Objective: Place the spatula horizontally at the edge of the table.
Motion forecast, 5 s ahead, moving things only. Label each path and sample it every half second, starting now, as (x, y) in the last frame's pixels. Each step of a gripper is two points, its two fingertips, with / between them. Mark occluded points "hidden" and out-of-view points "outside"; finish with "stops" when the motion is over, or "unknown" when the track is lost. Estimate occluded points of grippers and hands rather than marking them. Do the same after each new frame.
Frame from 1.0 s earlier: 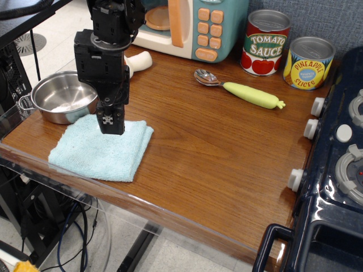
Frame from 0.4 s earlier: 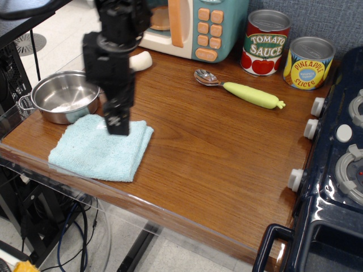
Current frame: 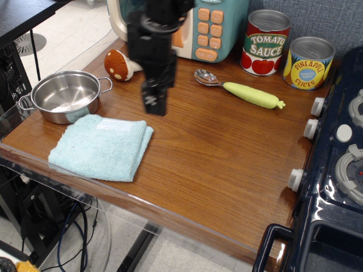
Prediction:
spoon with green handle: (242, 92) (242, 92) (242, 92) (242, 92) (240, 92) (236, 90) (221, 74) (192, 121) (188, 174) (192, 197) (193, 197)
black robot gripper: (156, 114)/(166, 85) (201, 97)/(215, 71) (226, 100)/(242, 76) (233, 106)/(248, 84) (238, 101)/(245, 91) (234, 99)/(241, 88) (219, 85)/(226, 73) (189, 132)/(199, 118) (185, 185)/(197, 170) (191, 212)/(205, 193) (191, 219)/(217, 189)

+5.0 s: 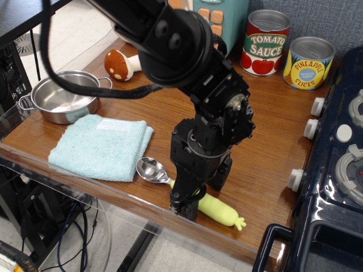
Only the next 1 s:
black robot gripper: (191, 219)/(217, 189) (199, 188)/(227, 154) (196, 168)/(220, 128)

